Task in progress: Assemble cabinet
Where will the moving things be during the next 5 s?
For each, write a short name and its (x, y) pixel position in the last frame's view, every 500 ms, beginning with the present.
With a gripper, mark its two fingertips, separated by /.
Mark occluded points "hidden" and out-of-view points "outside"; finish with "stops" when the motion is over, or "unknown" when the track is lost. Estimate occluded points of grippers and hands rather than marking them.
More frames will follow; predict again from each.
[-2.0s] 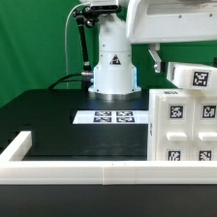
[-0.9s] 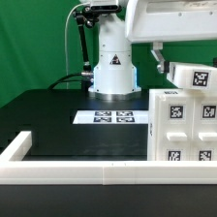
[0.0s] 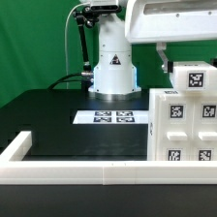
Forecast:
white cabinet top with marker tags: (193, 76) (188, 77) stops
gripper: (173, 72)/(210, 70) (170, 73)/(206, 72) (173, 74)/(200, 73) (181, 71)/(195, 72) (186, 71)/(196, 73) (189, 57)/(205, 53) (191, 57)/(210, 52) (182, 59)/outside (178, 59)/outside (177, 60)/outside (178, 63)/outside

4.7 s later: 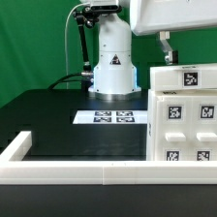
white cabinet top with marker tags: (186, 77) (186, 77) (186, 77) (186, 77) (186, 77) (186, 77) (184, 77) (181, 77) (181, 77) (186, 78) (188, 78)
white cabinet body with two doors: (185, 130) (185, 130) (185, 130) (185, 130) (185, 130) (185, 130) (183, 131) (180, 131) (179, 131) (180, 131) (182, 131)
gripper: (177, 63)/outside (177, 62)/outside (189, 59)/(205, 60) (196, 63)/(189, 63) (192, 70)/(185, 68) (187, 75)/(183, 72) (178, 76)/(177, 74) (173, 75)/(181, 74) (166, 75)/(188, 74) (166, 75)/(199, 75) (166, 75)/(203, 75)

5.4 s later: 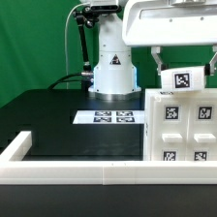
gripper: (168, 75)/(204, 75) (175, 75)/(205, 75) (182, 75)/(200, 75) (188, 75)/(196, 76) (191, 73)/(200, 74) (193, 68)/(206, 67) (191, 66)/outside (185, 67)/outside (184, 67)/outside (180, 68)/outside (180, 68)/outside

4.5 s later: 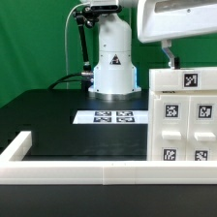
gripper: (180, 68)/outside (180, 68)/outside (180, 68)/(214, 65) (186, 69)/(201, 67) (193, 74)/(194, 72) (190, 75)/(191, 73) (186, 76)/(189, 74) (181, 75)/(195, 74) (174, 75)/(201, 75) (171, 75)/(205, 76) (171, 75)/(207, 76)

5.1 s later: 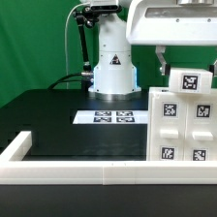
white cabinet top with marker tags: (191, 81) (188, 81) (186, 80) (185, 80) (185, 81) (185, 81) (185, 82) stops
gripper: (171, 75)/(207, 76) (171, 75)/(204, 75) (174, 76)/(201, 75) (178, 76)/(196, 75) (187, 76)/(188, 77) (194, 75)/(182, 78) (194, 76)/(183, 79) (199, 68)/(188, 70) (198, 67)/(197, 67) (192, 68)/outside (186, 69)/outside

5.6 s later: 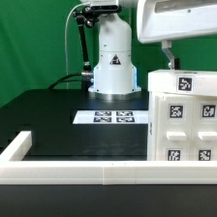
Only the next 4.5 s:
white cabinet top with marker tags: (186, 83) (186, 83) (186, 83) (186, 83) (186, 83) (185, 82) (187, 83) (191, 83) (190, 83) (186, 83)
gripper: (180, 69)/outside (181, 69)/outside (186, 71)/outside (193, 76)/(214, 73) (184, 87)/(206, 82) (187, 86)/(204, 83) (183, 86)/(206, 83) (177, 86)/(210, 84) (172, 86)/(209, 84) (169, 85)/(205, 85)

